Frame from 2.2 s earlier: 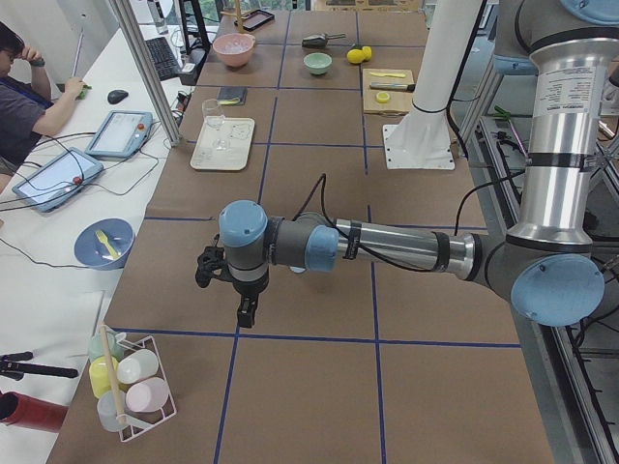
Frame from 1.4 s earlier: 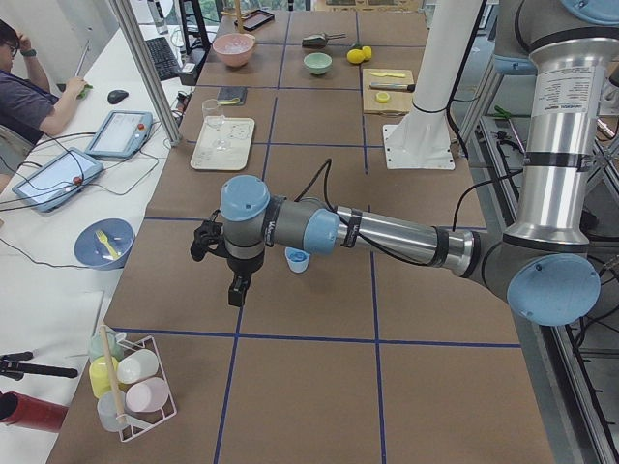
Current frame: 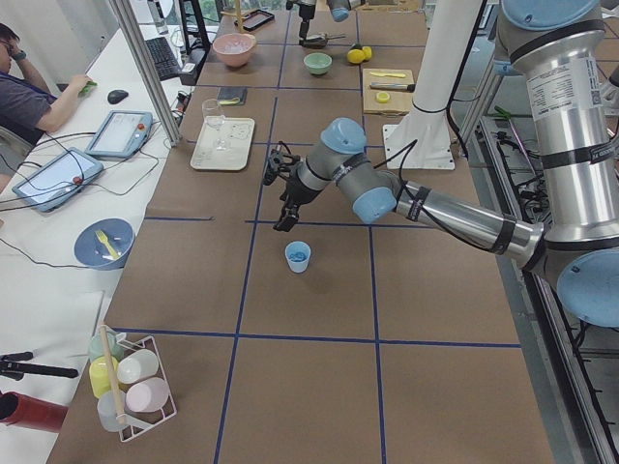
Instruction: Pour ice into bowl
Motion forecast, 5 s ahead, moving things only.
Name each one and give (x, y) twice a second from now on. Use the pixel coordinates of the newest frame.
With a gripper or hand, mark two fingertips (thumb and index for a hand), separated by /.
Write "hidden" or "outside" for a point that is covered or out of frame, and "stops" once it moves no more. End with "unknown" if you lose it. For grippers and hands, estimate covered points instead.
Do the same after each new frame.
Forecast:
green bowl: (317, 64) (317, 64) (317, 64) (313, 62) (307, 60) (301, 60) (298, 84) (306, 107) (310, 126) (309, 142) (309, 155)
stick with green handle: (87, 84) (87, 84) (87, 84) (86, 78) (83, 68) (81, 63) (84, 76) (87, 82) (83, 84) (74, 79) (66, 75)
hand on the right: (83, 76)/(93, 80) (83, 76)/(93, 80) (83, 76)/(93, 80) (84, 77)/(94, 80) (85, 78)/(96, 81) (86, 78)/(98, 80) (87, 75)/(99, 76) (89, 74)/(100, 74) (91, 74)/(102, 74) (95, 76)/(106, 76) (98, 77)/(110, 79)
robot's left gripper: (277, 229)/(283, 203) (287, 234)/(292, 207) (286, 233)/(292, 207) (290, 231)/(295, 206) (305, 233)/(307, 208) (322, 256)/(321, 231) (323, 269)/(322, 245) (319, 267)/(318, 244) (314, 269)/(314, 246) (304, 275)/(303, 252) (300, 277)/(299, 254)
robot's right gripper: (303, 47)/(305, 43) (315, 56)/(316, 51) (318, 63)/(319, 58) (320, 62)/(320, 61) (318, 56)/(318, 56) (305, 59)/(305, 59) (303, 84)/(303, 84) (311, 106)/(312, 105) (314, 125)/(314, 125) (309, 139)/(309, 138) (313, 149)/(314, 149)

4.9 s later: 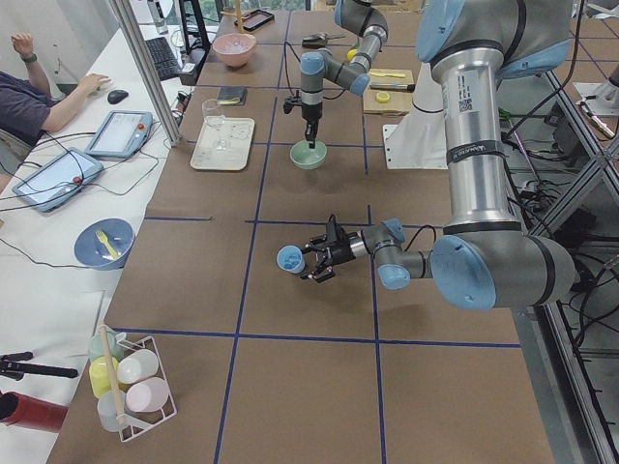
light blue cup: (291, 259) (291, 259) (292, 258) (292, 258) (291, 258) (283, 246) (276, 232) (278, 215) (281, 198) (286, 182) (291, 170)
green bowl: (309, 155) (310, 157) (312, 158) (314, 160) (314, 160) (314, 164) stops
stick with green handle: (66, 75) (65, 74) (64, 72) (64, 71) (65, 71) (73, 68) (78, 63) (74, 51) (73, 50) (76, 62) (79, 66)
hand on the left: (14, 44)/(13, 37) (17, 44)/(14, 37) (19, 44)/(16, 38) (21, 44)/(18, 38) (23, 44)/(21, 38) (22, 45)/(21, 38) (23, 44)/(23, 37) (31, 39)/(33, 32) (34, 36)/(36, 28) (31, 35)/(33, 26) (39, 37)/(41, 29)
robot's left gripper: (301, 277)/(299, 254) (299, 277)/(298, 255) (296, 276)/(295, 254) (292, 275)/(291, 253) (288, 274)/(287, 253) (279, 265)/(280, 249) (267, 244)/(271, 229) (268, 222)/(274, 209) (268, 211)/(276, 203) (271, 185)/(279, 182) (286, 174)/(293, 172)
robot's right gripper: (313, 148)/(313, 148) (315, 151)/(315, 151) (317, 153)/(317, 152) (317, 153)/(317, 152) (318, 154)/(318, 153) (318, 156)/(318, 155) (313, 159)/(314, 157) (305, 159)/(309, 151) (300, 139)/(305, 132) (298, 119)/(304, 113) (297, 115)/(303, 109)

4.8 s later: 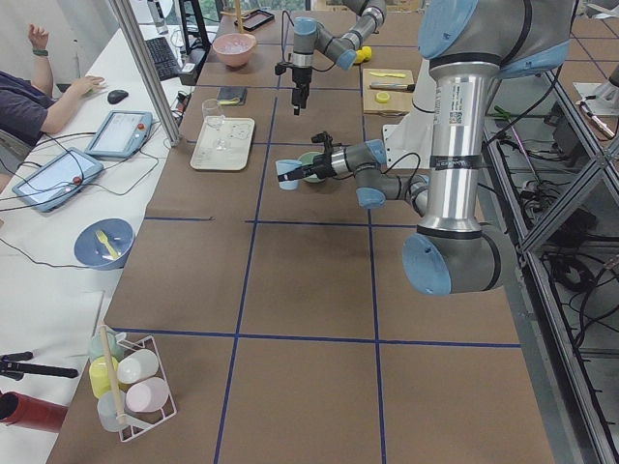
light blue cup: (288, 174) (295, 165) (302, 156) (305, 156) (307, 159) (308, 162) (310, 155) (311, 145) (312, 135) (308, 142) (299, 161)
stick with green handle: (77, 68) (81, 64) (85, 61) (75, 55) (58, 49) (42, 42) hidden hidden hidden (24, 34) hidden
hand on the left: (30, 34)/(32, 25) (49, 40)/(52, 33) (68, 46)/(71, 40) (63, 45)/(65, 39) (47, 41)/(48, 33) (32, 37)/(31, 28) (21, 36)/(20, 27) (11, 36)/(11, 27) (1, 36)/(2, 27) stops
robot's left gripper: (278, 179)/(286, 177) (291, 170)/(298, 170) (296, 160)/(302, 167) (295, 149)/(301, 163) (295, 153)/(300, 170) (299, 156)/(304, 173) (299, 155)/(305, 172) (300, 144)/(306, 160) (302, 134)/(311, 146) (296, 139)/(306, 145) (288, 161)/(298, 161)

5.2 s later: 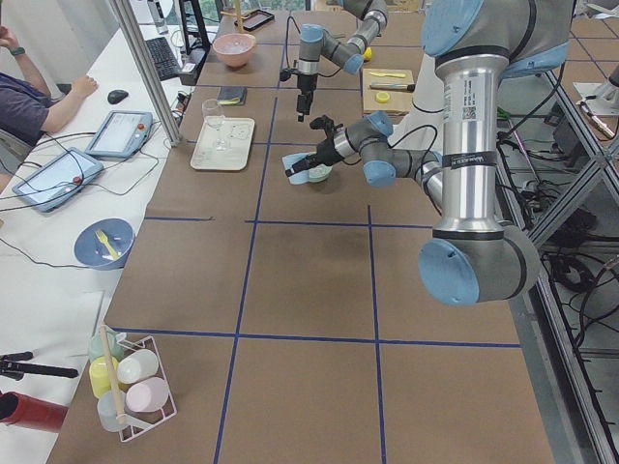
light blue cup: (296, 168) (294, 190) (292, 210) (290, 223) (288, 235) (286, 245) (284, 252) (283, 259) (285, 261) (288, 262) (291, 264)
green bowl: (314, 167) (314, 167) (314, 167) (313, 166) (312, 166) (310, 161) (307, 148) (303, 135) (301, 118) (299, 105) (300, 97)
stick with green handle: hidden hidden (6, 62) (9, 63) (11, 63) (12, 64) (12, 64) (12, 64) (13, 63) (13, 56) (10, 36)
robot's left gripper: (287, 175)/(297, 172) (288, 210)/(296, 201) (287, 223)/(293, 209) (287, 231)/(291, 216) (284, 246)/(288, 230) (284, 261)/(287, 244) (276, 271)/(278, 253) (278, 273)/(278, 255) (282, 275)/(282, 257) (283, 278)/(284, 256) (286, 270)/(288, 248)
robot's right gripper: (301, 122)/(307, 116) (307, 137)/(312, 130) (313, 159)/(318, 150) (316, 167)/(320, 159) (316, 162)/(316, 161) (315, 158)/(315, 158) (310, 150)/(311, 149) (308, 133)/(308, 132) (304, 113)/(305, 113) (302, 103)/(302, 103) (301, 93)/(301, 92)

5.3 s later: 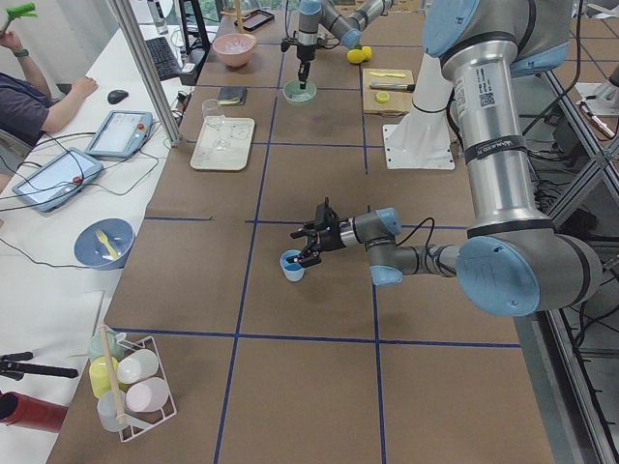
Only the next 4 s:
green bowl: (300, 92) (304, 80) (309, 68) (309, 63) stops
stick with green handle: (8, 23) (9, 25) (11, 27) (16, 25) (21, 24) stops
robot's left gripper: (287, 260)/(291, 238) (269, 246)/(279, 227) (247, 250)/(263, 232) (244, 256)/(261, 238) (239, 264)/(257, 247) (227, 273)/(247, 253) (243, 302)/(261, 274) (261, 333)/(274, 300) (262, 333)/(273, 300)
robot's right gripper: (303, 90)/(304, 90) (313, 78)/(313, 77) (313, 65)/(313, 64) (310, 58)/(310, 58) (306, 45)/(306, 39) (302, 23)/(300, 14) (305, 9)/(302, 2) stops

